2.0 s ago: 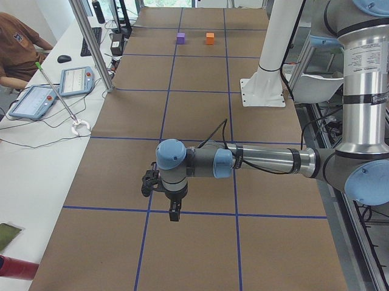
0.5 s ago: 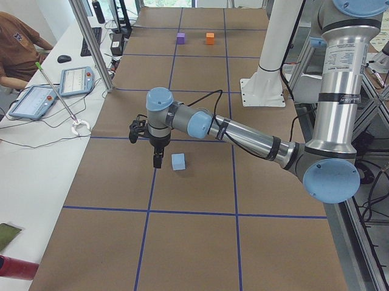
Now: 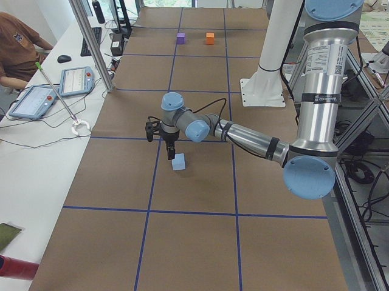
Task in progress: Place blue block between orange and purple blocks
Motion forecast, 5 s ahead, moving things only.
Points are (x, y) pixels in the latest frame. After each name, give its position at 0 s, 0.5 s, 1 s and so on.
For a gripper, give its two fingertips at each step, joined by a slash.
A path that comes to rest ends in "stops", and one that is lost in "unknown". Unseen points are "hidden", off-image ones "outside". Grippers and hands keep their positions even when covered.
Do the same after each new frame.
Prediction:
light blue block: (178, 161) (178, 161) (178, 162) (179, 163) (179, 150) (178, 122) (180, 97) (182, 87) (185, 87) (187, 88) (188, 88)
robot's left gripper: (170, 159)/(168, 144) (176, 163)/(174, 149) (178, 168)/(176, 154) (179, 170)/(178, 157) (183, 164)/(182, 156) (181, 132)/(180, 124) (179, 96)/(180, 89) (185, 85)/(185, 79) (186, 86)/(187, 81) (187, 90)/(188, 83) (185, 85)/(186, 75)
robot's right gripper: (196, 1)/outside (195, 1)/outside (195, 1)/outside (195, 1)/outside (195, 1)/outside (194, 3)/outside (191, 3)/outside outside outside outside (177, 1)/outside

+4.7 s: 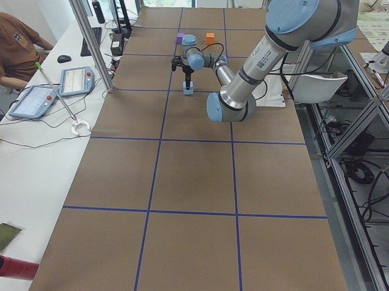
light blue block: (188, 88) (188, 88) (188, 88) (188, 88) (188, 88) (188, 88) (188, 88) (188, 87) (187, 83) (186, 75) (184, 55)
robot's left gripper: (187, 90)/(188, 81) (179, 81)/(179, 71) (159, 96)/(161, 85) (147, 123)/(152, 110) (139, 140)/(146, 126) (138, 142)/(145, 128) (137, 141)/(145, 128) (137, 141)/(145, 127) (137, 140)/(145, 127) (137, 144)/(144, 130) (130, 175)/(141, 159)
robot's right gripper: outside (178, 6)/(181, 3) (181, 32)/(184, 26) (185, 62)/(186, 55) (187, 81)/(187, 73) (187, 88)/(187, 80) (188, 91)/(188, 82) (188, 92)/(188, 83) (187, 91)/(187, 86) (187, 77)/(187, 72) (188, 55)/(188, 50)

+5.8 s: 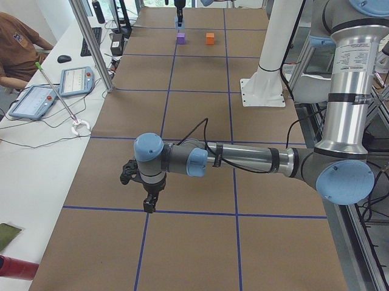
light blue block: (179, 23) (182, 22) (189, 24) (192, 27) (194, 31) (195, 36) (196, 38) stops
robot's right gripper: (179, 27)/(178, 23) (181, 25)/(181, 21) (189, 27)/(189, 23) (193, 32)/(194, 28) (194, 38)/(194, 34) (195, 40)/(195, 37) (195, 41)/(195, 37) (195, 41)/(195, 38) (195, 41)/(195, 35) (191, 32)/(191, 27) (188, 11)/(187, 6)

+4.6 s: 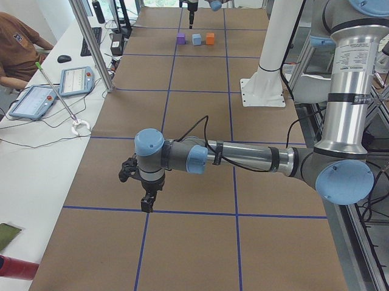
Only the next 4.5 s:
robot's left gripper: (150, 211)/(159, 191) (153, 214)/(162, 194) (156, 215)/(165, 195) (160, 217)/(168, 197) stops
robot's right gripper: (190, 29)/(190, 24) (188, 8)/(187, 3) (193, 3)/outside (195, 5)/(194, 0) stops

